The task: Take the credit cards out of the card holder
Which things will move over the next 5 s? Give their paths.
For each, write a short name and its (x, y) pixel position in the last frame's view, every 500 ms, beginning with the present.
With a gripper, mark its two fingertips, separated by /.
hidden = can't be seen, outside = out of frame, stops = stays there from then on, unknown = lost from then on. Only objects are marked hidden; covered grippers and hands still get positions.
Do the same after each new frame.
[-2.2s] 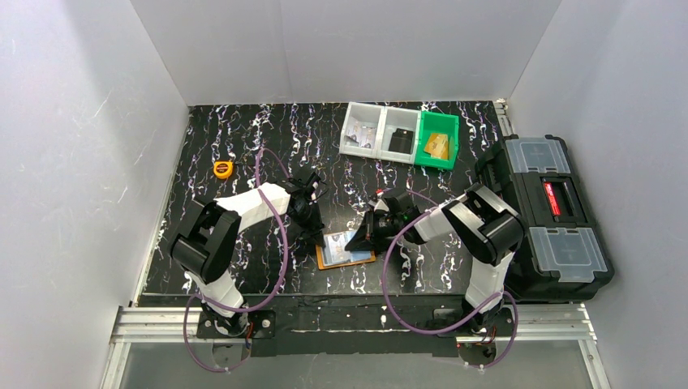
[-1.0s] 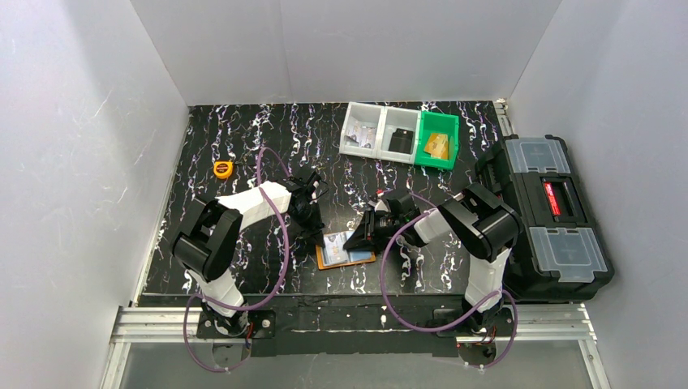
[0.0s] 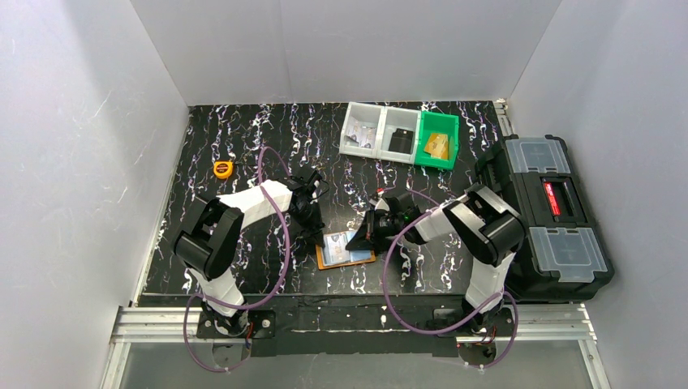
white credit card: (338, 248) (342, 247) (342, 247) (347, 246) (355, 241) (358, 223) (362, 177) (369, 122) (366, 129) (363, 134) (363, 134)
robot's left gripper: (323, 246)/(323, 246) (321, 246)/(321, 246) (321, 246)/(321, 246) (321, 246)/(321, 246) (319, 245)/(319, 245) (317, 223)/(322, 222) (303, 218)/(333, 213) (302, 224)/(332, 219) stops
robot's right gripper: (347, 247)/(347, 247) (351, 247)/(353, 249) (346, 247)/(348, 249) (353, 244)/(354, 245) (360, 238)/(360, 238) (363, 218)/(363, 218) (369, 158)/(369, 158) (371, 121)/(371, 121) (369, 125)/(374, 129) (365, 110)/(381, 125) (361, 153)/(383, 167)

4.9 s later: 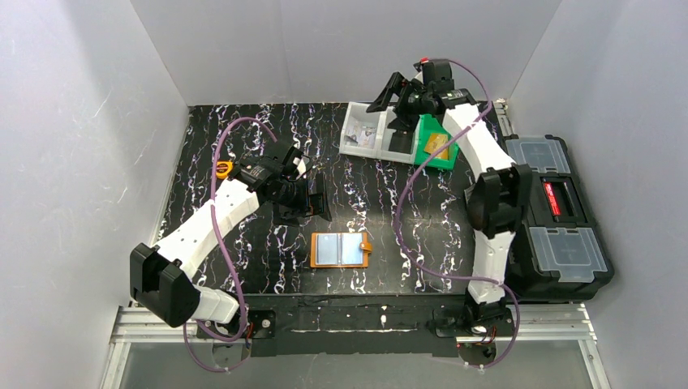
robot's left gripper: (301, 223)/(331, 219) (297, 224)/(327, 220) (271, 233)/(302, 224) (267, 238)/(297, 228) (269, 241)/(299, 231) (284, 248)/(310, 239) (309, 251)/(318, 249) (315, 250)/(321, 248) (316, 252)/(323, 250) stops
robot's right gripper: (368, 109)/(387, 125) (349, 200)/(374, 211) (329, 238)/(352, 242) (319, 249)/(339, 249) (326, 253)/(338, 252) (333, 255)/(335, 255) (332, 255)/(333, 255) (333, 256)/(333, 256) (333, 256)/(333, 256) (333, 255)/(333, 255) (331, 248)/(339, 248)

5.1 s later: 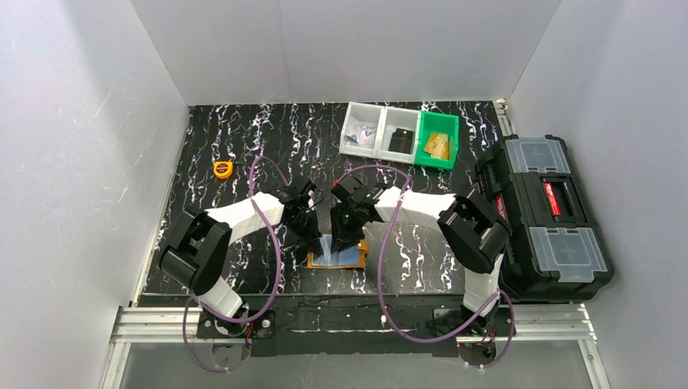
robot's left gripper: (322, 253)/(322, 253) (321, 254)/(321, 254) (327, 249)/(327, 249) (335, 246)/(339, 245) (338, 245)/(353, 242) (345, 242)/(362, 238) (350, 243)/(371, 237) (355, 241)/(377, 233) (336, 232)/(360, 225) (311, 240)/(318, 238) (314, 244)/(317, 244)
robot's right gripper: (332, 250)/(337, 250) (348, 246)/(359, 246) (358, 250)/(364, 250) (359, 252)/(364, 252) (360, 246)/(365, 246) (368, 238)/(373, 239) (373, 242)/(379, 242) (372, 243)/(380, 243) (364, 241)/(373, 242) (339, 243)/(346, 245) (331, 246)/(337, 248)

